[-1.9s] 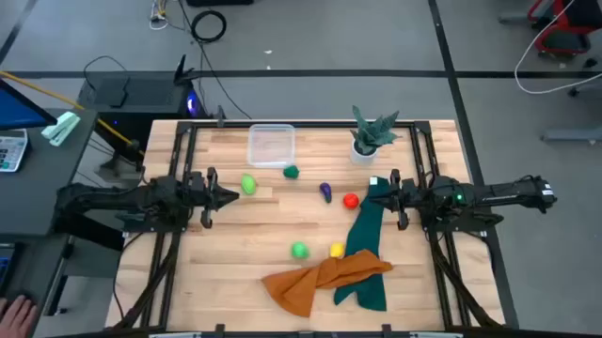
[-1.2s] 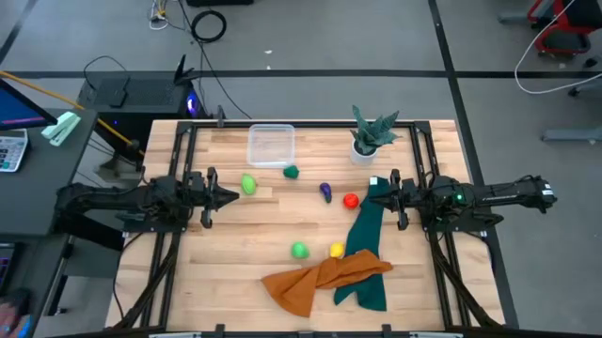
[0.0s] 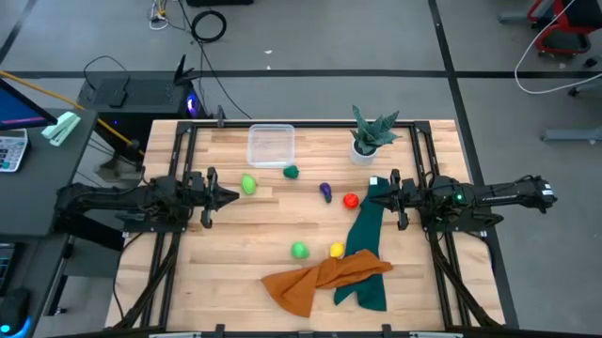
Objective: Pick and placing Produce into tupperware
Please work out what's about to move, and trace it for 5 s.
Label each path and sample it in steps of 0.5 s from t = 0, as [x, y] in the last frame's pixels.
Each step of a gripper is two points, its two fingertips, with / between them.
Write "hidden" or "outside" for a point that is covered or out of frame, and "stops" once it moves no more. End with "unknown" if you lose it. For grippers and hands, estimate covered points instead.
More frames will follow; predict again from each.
robot's left gripper: [239, 195]/[239, 197] [239, 195]/[239, 197] [239, 195]/[239, 197] [239, 195]/[239, 197] [239, 195]/[239, 197] [239, 195]/[239, 196] [239, 195]/[239, 196] [239, 195]/[239, 196] [239, 192]/[239, 193] [238, 183]/[238, 183] [235, 173]/[235, 173]
robot's right gripper: [369, 199]/[369, 199] [369, 199]/[369, 199] [369, 199]/[369, 199] [369, 199]/[369, 199] [369, 199]/[369, 199] [369, 199]/[369, 199] [369, 199]/[369, 199] [369, 199]/[369, 199] [369, 199]/[369, 199] [370, 181]/[370, 181] [371, 179]/[371, 179]

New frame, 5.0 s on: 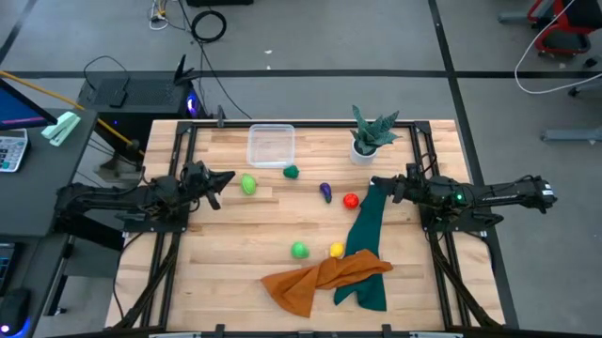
robot's left gripper: [235, 173]/[235, 173] [234, 170]/[234, 171] [231, 162]/[231, 162] [248, 162]/[248, 162] [258, 172]/[258, 173] [266, 191]/[266, 193] [282, 193]/[282, 194] [269, 185]/[270, 186] [233, 161]/[234, 161] [232, 172]/[239, 171] [236, 180]/[251, 177]
robot's right gripper: [371, 179]/[371, 179] [372, 175]/[372, 175] [375, 165]/[375, 165] [358, 182]/[358, 182] [348, 183]/[348, 183] [348, 173]/[348, 173] [366, 199]/[366, 199] [370, 201]/[370, 201] [355, 199]/[355, 199] [340, 207]/[340, 207] [339, 208]/[339, 207]

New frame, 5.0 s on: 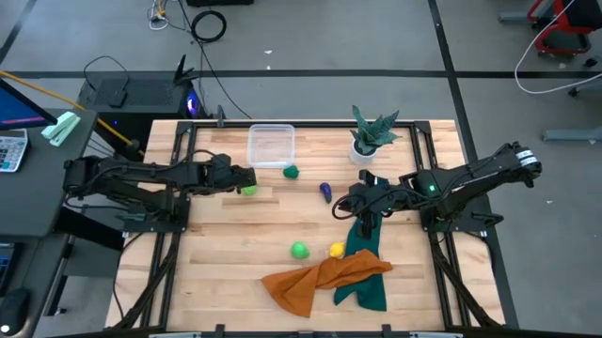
light green oval toy fruit: [248, 184] [248, 184] hidden hidden hidden hidden hidden [276, 186] [287, 172] [297, 143] [280, 125]
robot's left gripper: [236, 180]/[251, 177] [236, 187]/[256, 184] [238, 191]/[258, 188] [239, 186]/[258, 183] [240, 185]/[256, 182] [243, 184]/[256, 182] [248, 185]/[260, 183] [268, 190]/[279, 188] [290, 172]/[297, 169] [298, 141]/[307, 142] [273, 121]/[285, 123]

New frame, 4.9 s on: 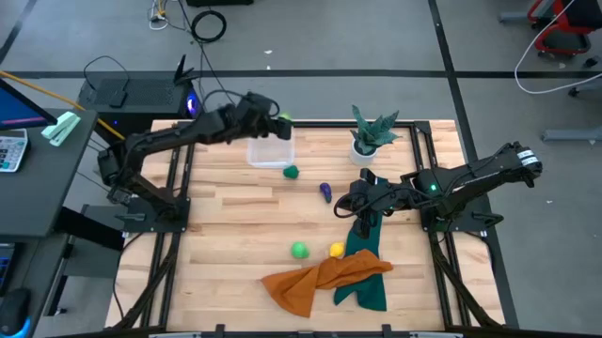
light green oval toy fruit: [283, 124] [270, 130] [267, 138] [263, 146] [265, 147] [266, 149] [268, 150] [272, 152] [274, 152] hidden [274, 152]
robot's left gripper: [278, 122]/[290, 124] [265, 130]/[277, 133] [259, 143]/[271, 145] [261, 145]/[273, 148] [262, 145]/[274, 149] [261, 150]/[273, 154] [263, 147]/[276, 151] [264, 146]/[278, 150] [281, 128]/[295, 134] [298, 157]/[311, 166] [304, 188]/[316, 198]
robot's right gripper: [337, 206]/[337, 205] [337, 202]/[337, 202] [337, 202]/[337, 202] [337, 202]/[337, 202] [337, 201]/[337, 201] [337, 201]/[337, 201] [337, 201]/[337, 201] [337, 201]/[337, 201] [338, 201]/[338, 201] [355, 186]/[356, 186] [369, 182]/[369, 182]

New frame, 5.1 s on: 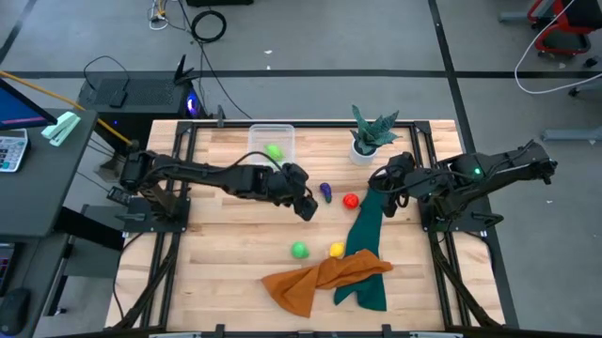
round green toy lime: [300, 250] [300, 250] [300, 250] [300, 251] [302, 251] [303, 251] [301, 250] [300, 250] [301, 249] [302, 237] [301, 206]
robot's left gripper: [304, 192]/[316, 202] [299, 209]/[310, 223] [293, 232]/[305, 244] [304, 242]/[307, 262] [300, 233]/[300, 252] [298, 238]/[296, 256] [300, 241]/[299, 258] [300, 242]/[300, 259] [300, 243]/[300, 258] [304, 239]/[305, 253] [318, 213]/[320, 228]
robot's right gripper: [369, 182]/[369, 182] [369, 182]/[369, 182] [370, 193]/[370, 192] [373, 208]/[374, 207] stops

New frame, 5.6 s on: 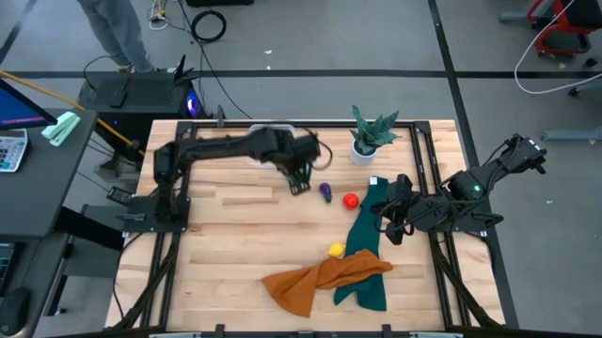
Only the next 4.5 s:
round green toy lime: [301, 169] [281, 136] [271, 131] [267, 139] [264, 151] [261, 157] stops
robot's left gripper: [296, 164]/[302, 178] [273, 133]/[282, 145] [254, 133]/[267, 141] [256, 147]/[268, 154] [255, 153]/[267, 160] [255, 152]/[267, 160] [261, 142]/[273, 149] [277, 150]/[289, 158] [289, 181]/[301, 191] [269, 194]/[282, 204]
robot's right gripper: [370, 210]/[370, 209] [370, 210]/[370, 209] [370, 209]/[370, 209] [370, 209]/[370, 209] [370, 208]/[370, 208] [370, 208]/[370, 208] [369, 207]/[370, 207] [371, 205]/[371, 205] [368, 213]/[368, 213] [348, 232]/[348, 228]

